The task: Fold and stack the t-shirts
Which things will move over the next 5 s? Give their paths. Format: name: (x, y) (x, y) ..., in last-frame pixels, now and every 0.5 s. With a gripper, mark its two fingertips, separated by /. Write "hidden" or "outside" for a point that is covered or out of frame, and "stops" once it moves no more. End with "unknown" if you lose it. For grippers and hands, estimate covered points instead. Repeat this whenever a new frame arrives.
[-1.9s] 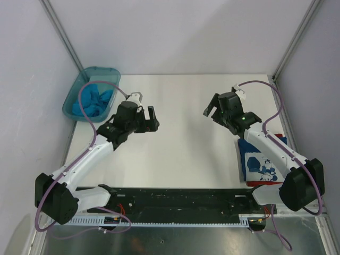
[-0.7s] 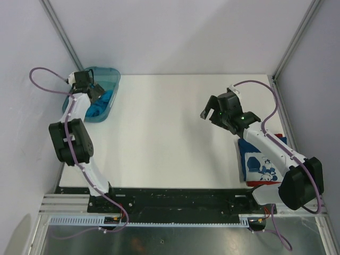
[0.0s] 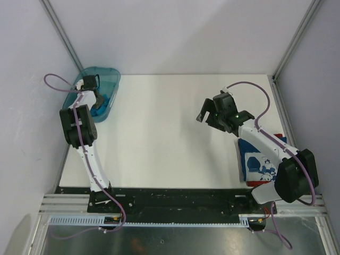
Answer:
teal t-shirt: (92, 103) (96, 99) (118, 87) (154, 123) (167, 135) (167, 135) (167, 135) (168, 135) (169, 132) (173, 118) (175, 105)
robot's left gripper: (99, 106)/(100, 105) (98, 88)/(98, 88) (122, 72)/(122, 72) (143, 114)/(158, 110) (140, 141)/(149, 138) (147, 153)/(155, 151) (152, 157)/(157, 156) (155, 155)/(155, 155) (147, 131)/(147, 131) (127, 102)/(127, 102) (131, 70)/(131, 70)
robot's right gripper: (198, 119)/(213, 125) (196, 117)/(211, 123) (199, 111)/(214, 118) (202, 113)/(217, 120) (177, 137)/(191, 138) (171, 141)/(184, 142) (170, 147)/(183, 146) (173, 148)/(183, 147) (197, 126)/(197, 126) (227, 102)/(227, 102) (227, 76)/(227, 76)

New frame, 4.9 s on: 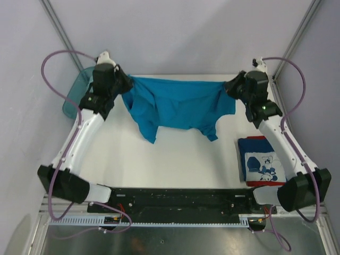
teal t-shirt: (175, 105) (169, 105) (165, 107) (165, 112) (166, 116) (165, 116) (163, 115) (162, 115) (159, 119) (156, 122) (156, 122)
robot's left gripper: (131, 79)/(131, 79) (105, 43)/(105, 43) (129, 107)/(138, 100) (139, 117)/(147, 114) (134, 123)/(142, 119) (140, 123)/(140, 123) (126, 113)/(126, 113) (118, 113)/(118, 113) (107, 115)/(107, 115) (103, 118)/(103, 118) (115, 141)/(122, 136)
robot's right gripper: (226, 84)/(226, 84) (245, 57)/(245, 57) (199, 114)/(201, 115) (196, 120)/(201, 121) (208, 121)/(213, 123) (211, 123)/(216, 125) (209, 122)/(214, 125) (207, 123)/(212, 125) (207, 122)/(212, 125) (206, 124)/(212, 127) (210, 128)/(215, 131)

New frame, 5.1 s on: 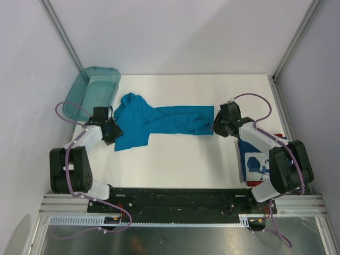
teal t-shirt: (156, 122) (156, 121) (156, 121) (157, 119) (157, 119) (157, 120) (158, 119) (163, 117) (166, 115) (164, 108) (182, 56)
robot's left gripper: (115, 141)/(122, 135) (113, 129)/(121, 124) (120, 127)/(120, 127) (112, 116)/(112, 116) (113, 119)/(113, 119) (113, 119)/(113, 119) (113, 119)/(113, 119) (110, 111)/(110, 111) (94, 97)/(94, 97) (93, 58)/(93, 58) (98, 7)/(98, 7)
robot's right gripper: (211, 129)/(216, 132) (212, 130)/(217, 133) (211, 130)/(216, 133) (211, 133)/(215, 135) (206, 133)/(210, 134) (205, 133)/(208, 135) (205, 131)/(205, 131) (220, 123)/(220, 123) (250, 106)/(250, 106) (254, 82)/(254, 82) (265, 36)/(265, 36)

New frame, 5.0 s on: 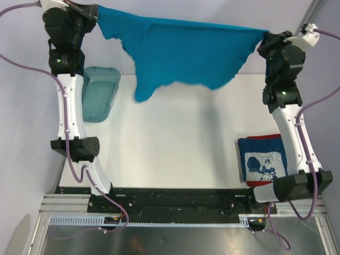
teal t-shirt: (183, 51) (173, 85) (171, 102) (169, 118) (169, 122) stops
robot's left gripper: (95, 5)/(95, 5) (112, 88)/(112, 88) (119, 137)/(119, 137) (119, 144)/(119, 144) (119, 151)/(119, 151) (120, 146)/(122, 143) (123, 100)/(130, 97) (136, 85)/(143, 84) (136, 90)/(143, 88) (136, 90)/(140, 89) (137, 91)/(138, 90)
robot's right gripper: (268, 33)/(268, 33) (251, 99)/(251, 99) (233, 137)/(238, 140) (225, 141)/(230, 144) (220, 142)/(225, 145) (229, 149)/(234, 152) (218, 135)/(224, 138) (210, 122)/(215, 125) (207, 122)/(212, 125) stops

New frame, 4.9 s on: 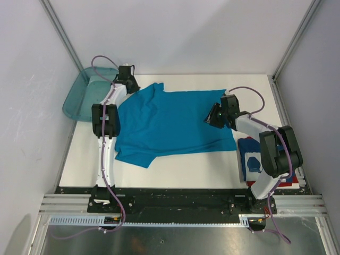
robot's left gripper: (137, 91)/(138, 90) (134, 91)/(138, 90) (133, 87)/(137, 87) (135, 87)/(140, 87) (133, 91)/(138, 91) (135, 94)/(138, 94) (134, 94)/(134, 94) (129, 95)/(129, 95) (128, 95)/(128, 95) (126, 95)/(126, 95) (126, 90)/(127, 90)
robot's right gripper: (205, 121)/(210, 123) (205, 121)/(210, 123) (206, 120)/(210, 123) (207, 119)/(211, 122) (206, 120)/(210, 123) (205, 121)/(210, 123) (206, 117)/(210, 119) (213, 91)/(217, 94) (216, 92)/(217, 94) (224, 93)/(224, 94) (224, 91)/(224, 92)

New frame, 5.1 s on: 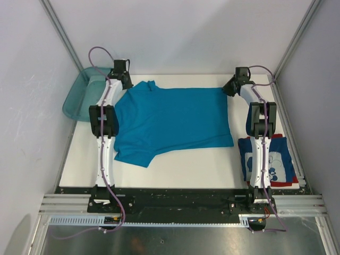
robot's left gripper: (127, 88)/(130, 87) (125, 83)/(134, 81) (123, 133)/(126, 131) (135, 166)/(141, 163) (129, 162)/(136, 159) (128, 161)/(135, 159) (134, 161)/(134, 161) (135, 164)/(135, 164) stops
robot's right gripper: (222, 90)/(224, 92) (224, 82)/(229, 86) (228, 114)/(232, 117) (230, 129)/(234, 132) (229, 133)/(234, 136) (229, 137)/(233, 140) (229, 137)/(234, 140) (230, 139)/(234, 141) (232, 137)/(235, 139) (230, 133)/(233, 135) (230, 135)/(231, 135)

